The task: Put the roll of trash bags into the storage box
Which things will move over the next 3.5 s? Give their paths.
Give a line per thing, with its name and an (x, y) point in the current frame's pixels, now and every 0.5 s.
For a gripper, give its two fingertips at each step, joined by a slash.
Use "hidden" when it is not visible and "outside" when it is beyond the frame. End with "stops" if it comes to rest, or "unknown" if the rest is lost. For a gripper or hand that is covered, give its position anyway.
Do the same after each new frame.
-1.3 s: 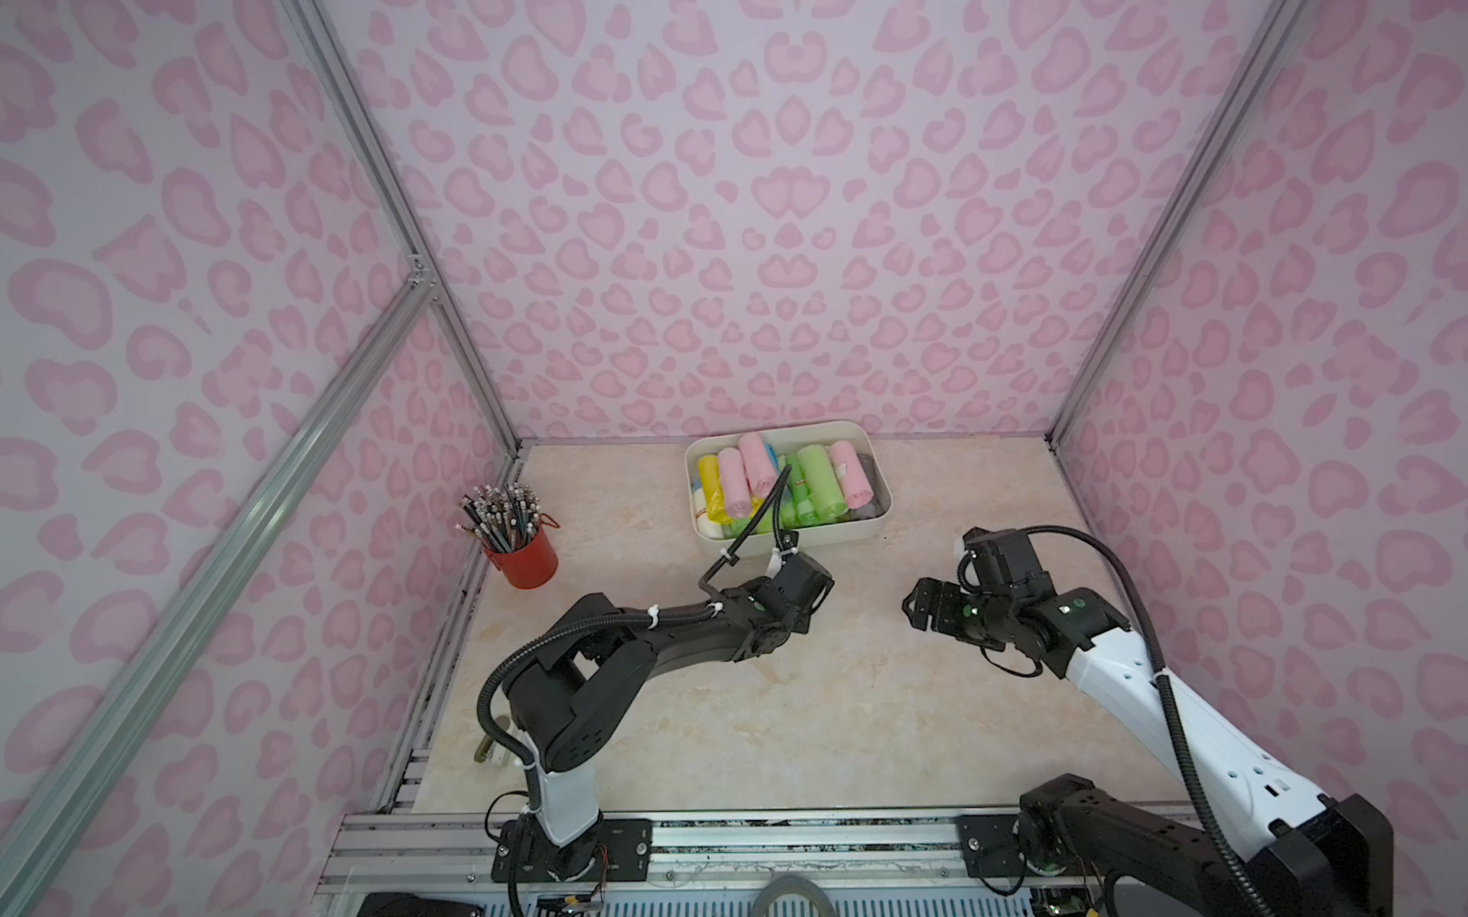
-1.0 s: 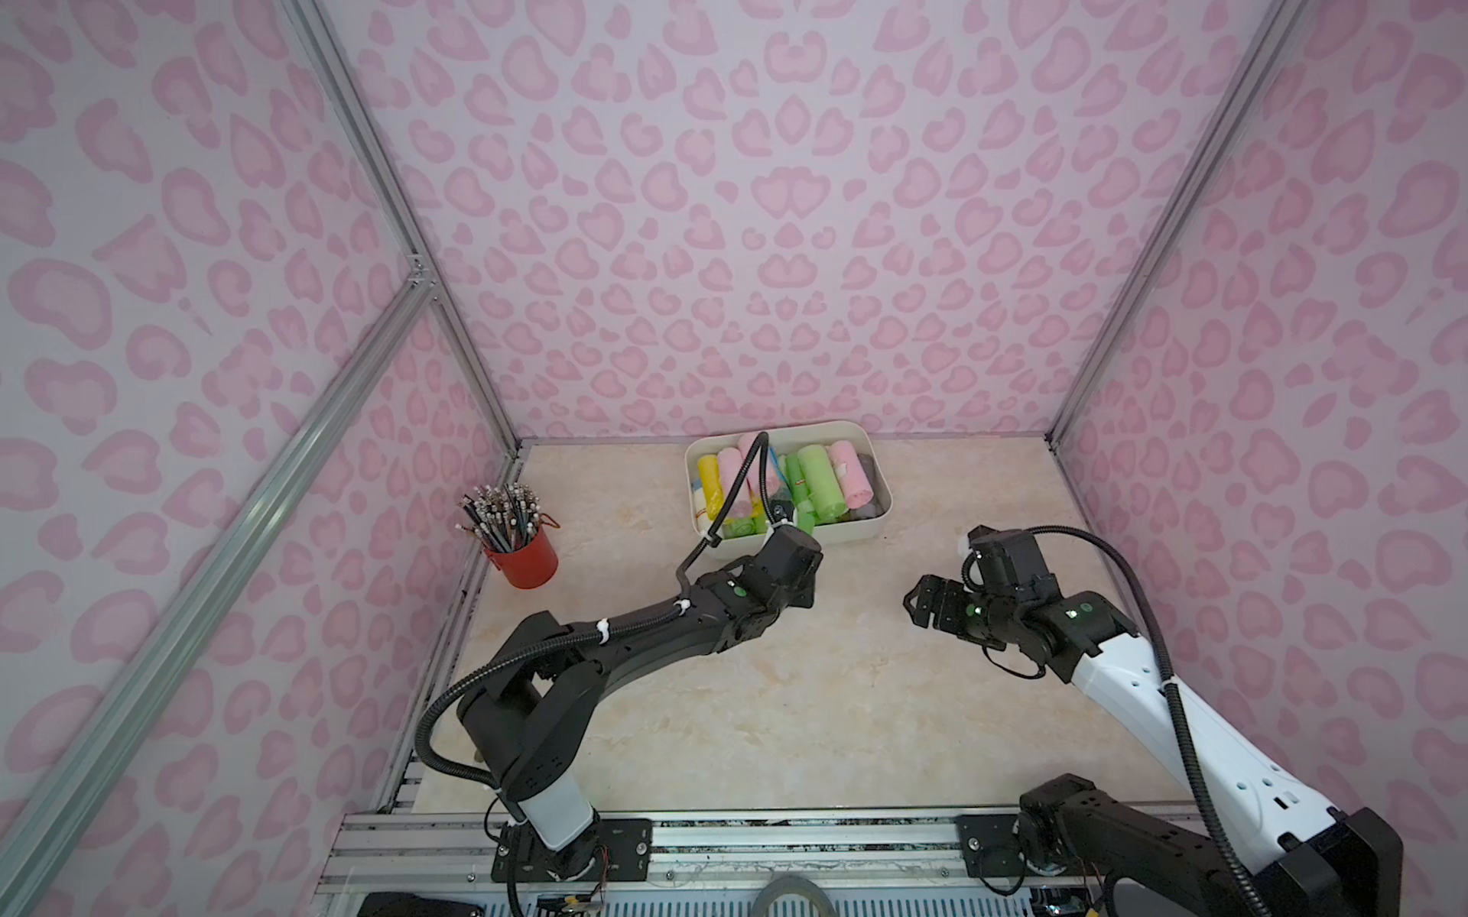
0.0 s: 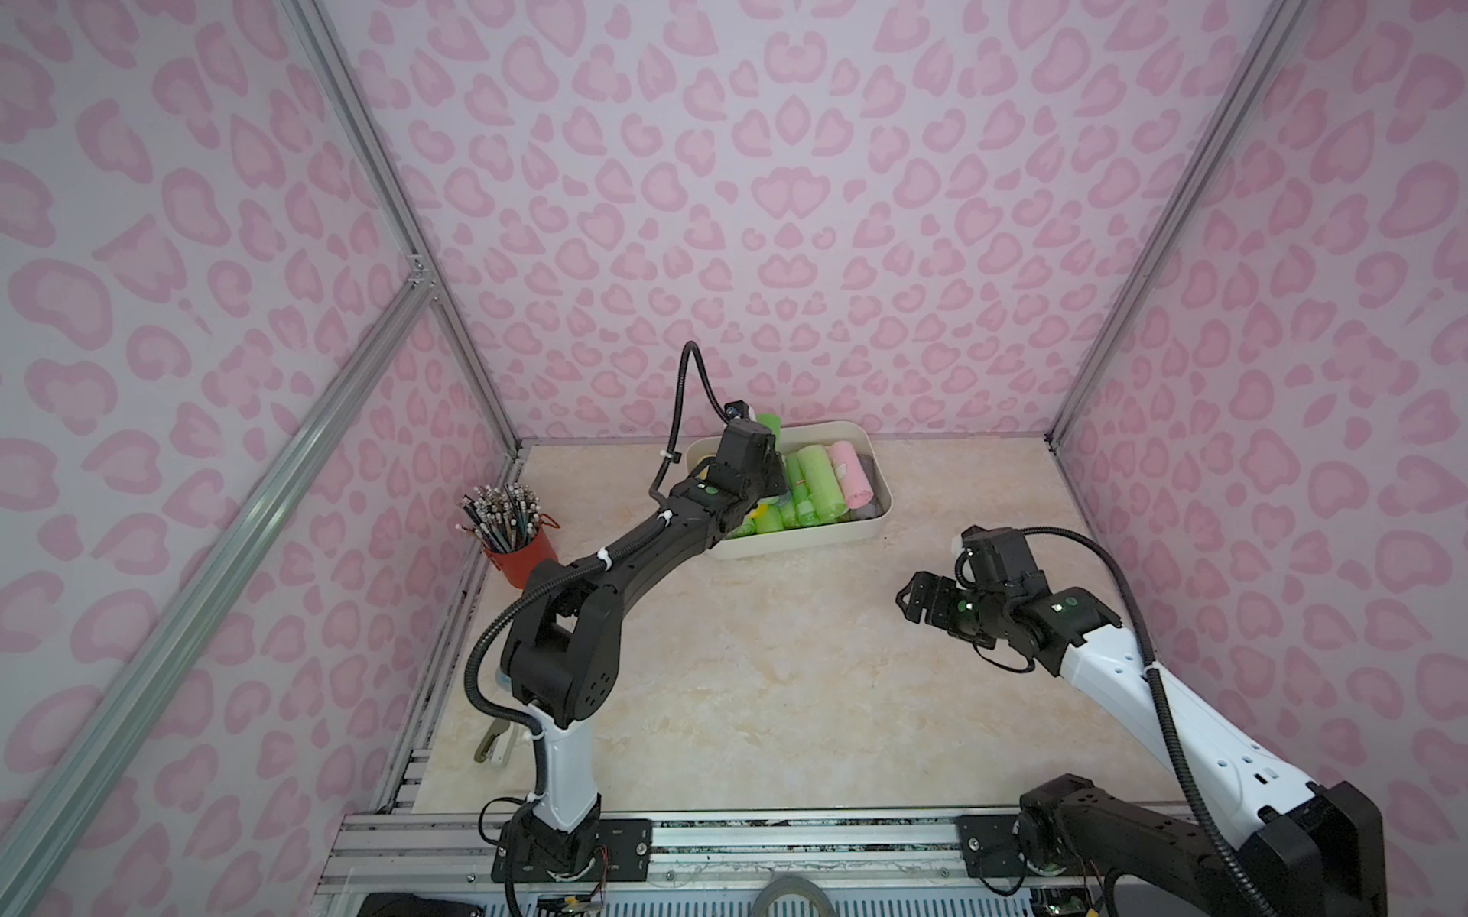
green roll of trash bags: (768, 442) hidden hidden hidden hidden (787, 470) stops
left gripper: (757, 452)/(782, 454) (771, 460)/(796, 460) (777, 464)/(803, 464) (794, 458)/(823, 460) (752, 473)/(775, 493) (653, 528)/(674, 565) (589, 575)/(616, 616) (603, 557)/(626, 605)
right gripper: (897, 596)/(908, 617) (897, 596)/(908, 617) (897, 599)/(908, 619) (902, 599)/(914, 621) (928, 581)/(932, 611) (956, 569)/(950, 606) (974, 574)/(962, 611) (989, 564)/(977, 603)

